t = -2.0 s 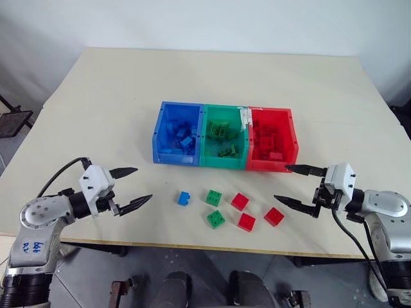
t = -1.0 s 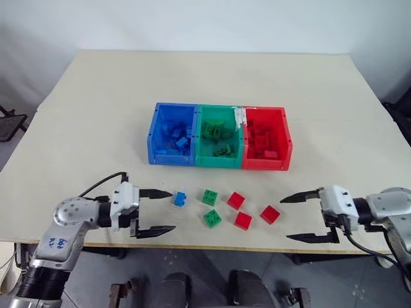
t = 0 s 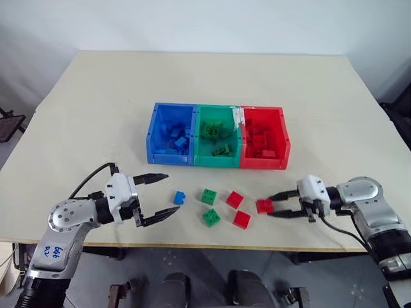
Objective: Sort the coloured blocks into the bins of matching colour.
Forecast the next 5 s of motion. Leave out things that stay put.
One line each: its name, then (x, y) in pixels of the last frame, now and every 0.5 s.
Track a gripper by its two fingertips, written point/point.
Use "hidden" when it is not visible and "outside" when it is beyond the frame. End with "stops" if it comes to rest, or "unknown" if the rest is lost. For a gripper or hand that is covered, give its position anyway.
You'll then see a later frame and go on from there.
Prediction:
red block: (265, 206) (259, 144) (256, 128) (251, 128) (254, 129) (256, 129) (258, 129) (257, 128) stops
red block: (241, 219) (242, 221) (241, 221) (238, 216) (242, 203) (245, 190) (263, 133) (268, 123) stops
red block: (234, 200) (235, 200) (234, 200) (230, 199) (232, 200) (234, 200) (235, 201) (235, 201) (232, 199) (235, 200) (244, 175)
left gripper: (169, 176)/(180, 207) (166, 169)/(179, 198) (172, 170)/(182, 200) (178, 174)/(185, 205) (174, 179)/(182, 211) (170, 184)/(178, 217) (159, 175)/(172, 205) (169, 169)/(180, 200) (175, 178)/(184, 209) (164, 187)/(173, 219) (162, 177)/(174, 208)
right gripper: (268, 198)/(267, 214) (272, 131)/(260, 148) (289, 143)/(277, 169) (299, 180)/(295, 210) (276, 181)/(272, 203) (254, 181)/(249, 197) (265, 127)/(251, 143) (302, 135)/(287, 159) (288, 171)/(287, 198) (231, 186)/(238, 210) (239, 167)/(239, 184)

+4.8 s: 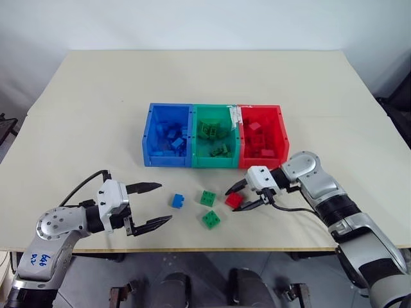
red block: (254, 128) (254, 128) (260, 129) stops
red block: (265, 123) (265, 123) (271, 124) stops
red block: (234, 200) (258, 136) (269, 140) stops
green block: (211, 219) (211, 219) (214, 221) (213, 220) (214, 220) (216, 219) (216, 219) (216, 219) (213, 216) (215, 184) (222, 133)
green block: (207, 198) (207, 198) (211, 199) (210, 198) (212, 198) (218, 196) stops
left gripper: (162, 185)/(172, 216) (163, 166)/(176, 196) (163, 165)/(177, 194) (159, 167)/(171, 197) (190, 185)/(197, 217) (215, 192)/(224, 223) (212, 195)/(219, 227) (214, 203)/(222, 231) (213, 207)/(220, 226) (214, 176)/(220, 191) (223, 124)/(227, 139)
right gripper: (225, 194)/(232, 210) (260, 127)/(249, 144) (270, 119)/(258, 145) (291, 158)/(285, 189) (296, 175)/(292, 208) (294, 179)/(289, 211) (295, 178)/(289, 210) (295, 182)/(289, 215) (286, 190)/(284, 226) (290, 182)/(283, 213) (304, 164)/(287, 184)

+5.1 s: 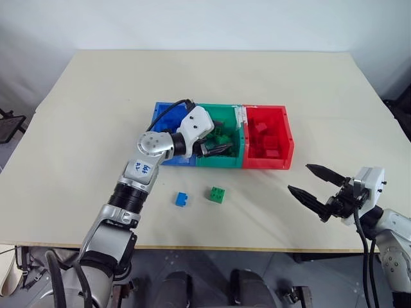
green block: (217, 195) (217, 195) (217, 195) (219, 194) (217, 198) (219, 121) (211, 145) (213, 144) stops
left gripper: (224, 123)/(233, 144) (222, 145)/(227, 169) (219, 166)/(220, 193) (219, 180)/(217, 209) (222, 191)/(221, 205) (217, 113)/(228, 127) (202, 114)/(216, 140) (116, 167)/(134, 191) (159, 184)/(168, 214) (182, 190)/(183, 217) (191, 196)/(191, 209)
right gripper: (306, 165)/(288, 186) (304, 174)/(289, 199) (302, 183)/(291, 211) (301, 189)/(292, 220) (301, 194)/(290, 225) (306, 156)/(285, 180) (291, 160)/(273, 187) (259, 169)/(256, 202) (261, 182)/(261, 216) (272, 187)/(270, 220) (276, 190)/(272, 223)

